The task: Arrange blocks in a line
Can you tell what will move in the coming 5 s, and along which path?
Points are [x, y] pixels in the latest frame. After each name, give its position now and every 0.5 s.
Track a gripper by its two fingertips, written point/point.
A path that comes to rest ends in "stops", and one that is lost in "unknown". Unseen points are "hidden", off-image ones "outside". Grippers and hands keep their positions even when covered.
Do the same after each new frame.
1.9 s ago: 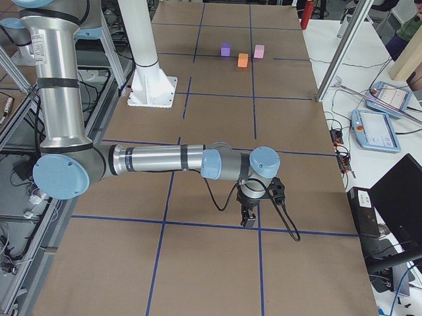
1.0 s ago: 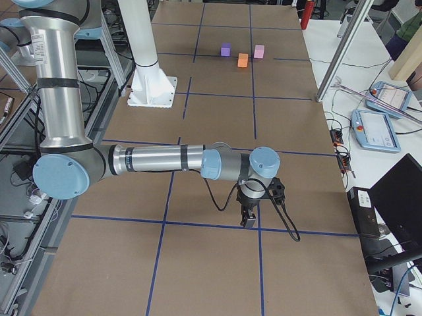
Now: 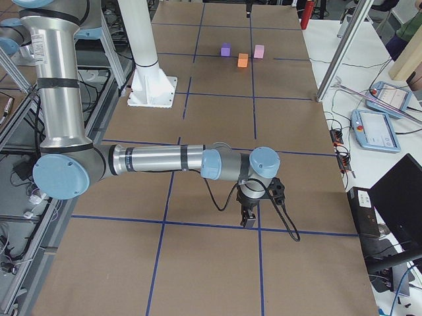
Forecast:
orange block: [243, 61] [243, 61] [243, 61] [243, 61] [243, 61] [243, 61] [243, 60] [243, 60] [244, 52] [245, 43] [246, 37]
left gripper: [248, 18]/[248, 14] [243, 39]/[243, 35] [242, 51]/[242, 46] [243, 57]/[243, 52] [243, 59]/[243, 54] [243, 61]/[243, 57] [243, 62]/[243, 58] [243, 62]/[243, 57] [244, 54]/[244, 49] [245, 45]/[245, 41] [245, 39]/[245, 35]

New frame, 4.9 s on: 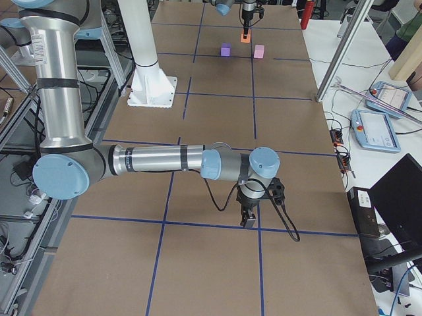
orange block: [246, 36] [246, 40] [245, 45] [244, 47] [243, 49] stops
left gripper: [245, 38]/[245, 34] [245, 42]/[245, 38] [245, 47]/[245, 43] [244, 49]/[244, 45] stops

